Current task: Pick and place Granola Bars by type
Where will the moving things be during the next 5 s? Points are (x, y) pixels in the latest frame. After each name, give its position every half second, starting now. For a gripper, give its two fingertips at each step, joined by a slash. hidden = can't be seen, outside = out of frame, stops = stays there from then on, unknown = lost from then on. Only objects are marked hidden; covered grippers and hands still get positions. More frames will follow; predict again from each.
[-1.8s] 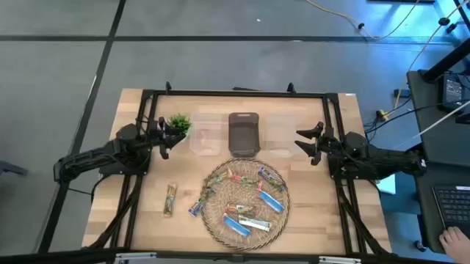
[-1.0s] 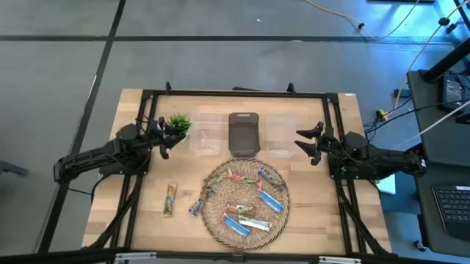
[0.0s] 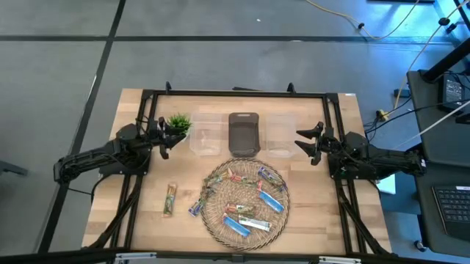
purple granola bar: (270, 177) (270, 177) (270, 177) (270, 177) (270, 177) (270, 177) (270, 177) hidden hidden hidden (280, 139)
robot's right gripper: (295, 141)/(296, 132) (295, 141)/(296, 132) (297, 138)/(298, 130) (297, 136)/(299, 127) (279, 163)/(280, 154) (270, 179)/(274, 171) (269, 182)/(274, 173) (268, 184)/(274, 172) (269, 182)/(272, 175) (272, 180)/(274, 177) (273, 149)/(275, 147)

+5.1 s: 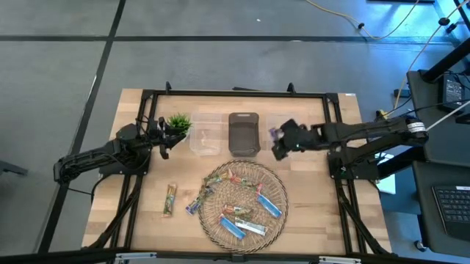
red granola bar: (244, 182) (244, 182) (244, 182) (244, 182) (244, 182) (244, 182) (244, 182) (244, 182) (244, 181) (244, 181) (243, 170)
robot's right gripper: (276, 142)/(278, 140) (281, 132)/(283, 131) (278, 139)/(280, 137) (276, 140)/(279, 138) (260, 135)/(264, 128) (247, 167)/(247, 158) (241, 181)/(242, 172) (243, 190)/(244, 179) (244, 186)/(245, 178) (245, 185)/(245, 181) (237, 162)/(238, 158)

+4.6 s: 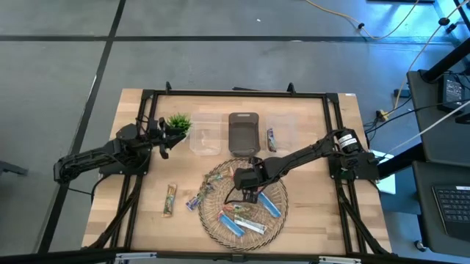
red granola bar: (244, 180) (243, 168) (243, 155) (242, 142) stops
robot's left gripper: (185, 131)/(186, 136) (185, 131)/(186, 136) (185, 131)/(186, 136) (185, 131)/(186, 136) (185, 131)/(186, 136) (185, 131)/(186, 136) (185, 131)/(186, 136) (185, 130)/(186, 139) (181, 122)/(179, 133) (213, 135)/(211, 148) (221, 158)/(223, 170)
robot's right gripper: (246, 183)/(246, 179) (239, 152)/(240, 148) (241, 135)/(244, 133) (240, 138)/(243, 136) (239, 141)/(243, 137) (243, 131)/(248, 125) (264, 130)/(270, 125) (275, 132)/(280, 127) (283, 125)/(288, 121) (284, 129)/(288, 124) (288, 134)/(291, 128)

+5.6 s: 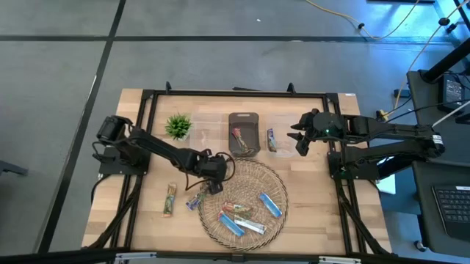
green and yellow granola bar: (220, 175) hidden hidden hidden hidden hidden hidden hidden (206, 136) stops
robot's left gripper: (219, 169)/(222, 178) (217, 172)/(220, 180) (218, 174)/(219, 178) (219, 175)/(220, 178) (212, 139)/(215, 140) (206, 135)/(209, 135) (206, 135)/(208, 135) (204, 134)/(209, 136) (209, 140)/(213, 144) (179, 170)/(186, 173) (161, 189)/(169, 190)

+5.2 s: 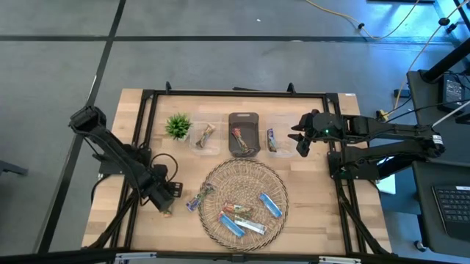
green and yellow granola bar: (170, 200) (170, 200) (170, 200) hidden hidden hidden (199, 151) (207, 133) (210, 136) stops
robot's left gripper: (161, 190)/(172, 191) (167, 189)/(178, 191) (165, 195)/(176, 196) (166, 195)/(173, 197) (168, 196)/(173, 196) (191, 175)/(194, 175) (202, 137)/(206, 138) (207, 123)/(211, 124) (207, 128)/(211, 129) stops

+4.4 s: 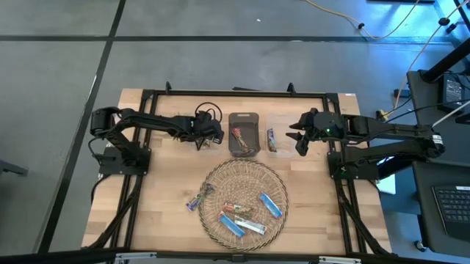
purple granola bar: (199, 197) (199, 197) (199, 197) hidden hidden (199, 197) (199, 197) (199, 197) (199, 197) (200, 197) (209, 185)
robot's left gripper: (207, 129)/(211, 130) (207, 130)/(213, 132) (219, 126)/(225, 132) (217, 169)/(219, 179) (203, 185)/(208, 193) (198, 190)/(205, 197) (199, 190)/(205, 197) (199, 191)/(205, 197) (200, 191)/(206, 196) (201, 191)/(207, 196) (201, 192)/(203, 194)

